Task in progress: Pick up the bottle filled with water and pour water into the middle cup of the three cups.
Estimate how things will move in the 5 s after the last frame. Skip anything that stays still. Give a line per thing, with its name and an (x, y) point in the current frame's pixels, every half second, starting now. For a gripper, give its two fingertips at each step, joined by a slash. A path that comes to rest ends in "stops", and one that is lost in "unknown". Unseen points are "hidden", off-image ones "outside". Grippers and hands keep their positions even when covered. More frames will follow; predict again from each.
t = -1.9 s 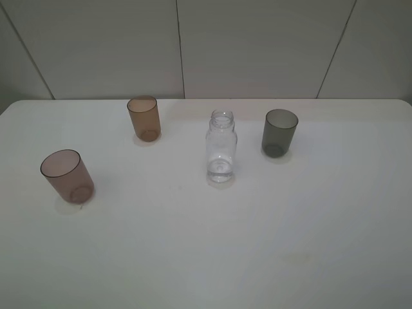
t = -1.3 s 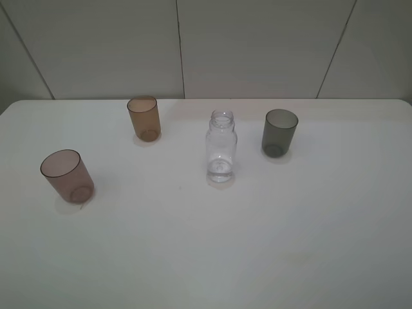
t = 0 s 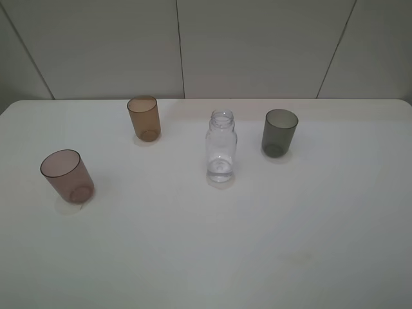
black robot gripper: outside outside (118, 163)/(91, 138) (157, 186)/(124, 156) (182, 174)/(145, 148) (199, 171)/(162, 145) (215, 170)/(178, 143) (230, 162)/(194, 136) (238, 158)/(202, 134) (240, 155)/(204, 132) (244, 152)/(206, 130)

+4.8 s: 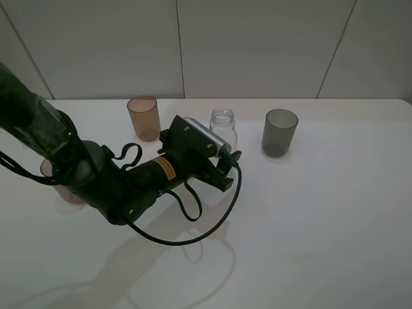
clear plastic bottle: (221, 145) (221, 145) (221, 145) (222, 145) (224, 143) (225, 140) (228, 106) (194, 70) (127, 47) (74, 47) (55, 61)
black robot gripper: (241, 152)/(205, 129) (247, 153)/(209, 131) (249, 152)/(211, 131) (247, 147)/(211, 129) (247, 143)/(216, 128) (247, 140)/(218, 126) (254, 106)/(220, 90) (217, 67)/(184, 50) (148, 47)/(116, 31) (97, 51)/(70, 30) (79, 66)/(58, 42)

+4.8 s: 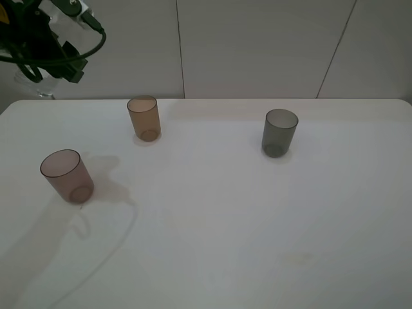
clear plastic bottle: (54, 52) (56, 74) (57, 86) (60, 84) (64, 82) (61, 81) (64, 88) (73, 89) (82, 88) (89, 86) (89, 85)
black robot gripper: (78, 55)/(55, 33) (81, 83)/(64, 56) (83, 99)/(70, 68) (84, 97)/(73, 66) (86, 97)/(78, 65) (82, 98)/(77, 64) (83, 106)/(81, 72) (90, 106)/(90, 73) (98, 104)/(98, 72) (102, 103)/(105, 71) (100, 103)/(106, 70)

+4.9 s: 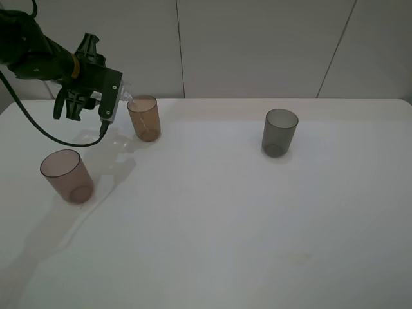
clear plastic bottle: (89, 85) (88, 83) (85, 79) (82, 77) (84, 77) (84, 76) (85, 74) (84, 72) (84, 65) (85, 56) (86, 46)
black robot gripper: (100, 103)/(106, 70) (100, 102)/(105, 69) (97, 97)/(102, 64) (95, 96)/(100, 63) (95, 95)/(102, 62) (95, 95)/(103, 62) (96, 94)/(106, 61) (94, 92)/(106, 61) (98, 84)/(105, 51) (104, 73)/(102, 39) (109, 62)/(100, 28)

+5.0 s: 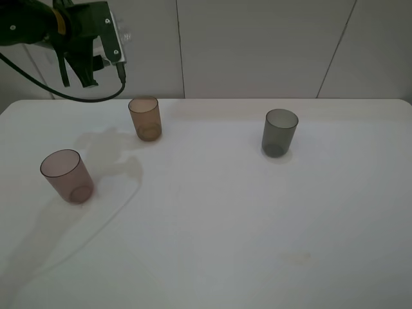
clear plastic bottle: (86, 46) (148, 43) (185, 114) (191, 133) (197, 152) (198, 167) (188, 171) (185, 172) stops
black robot gripper: (109, 62)/(100, 28) (173, 53)/(147, 28) (214, 118)/(181, 94) (222, 137)/(185, 117) (226, 160)/(191, 141) (230, 165)/(197, 144) (224, 112)/(192, 91) (159, 43)/(131, 41) (48, 40)/(16, 35) outside outside

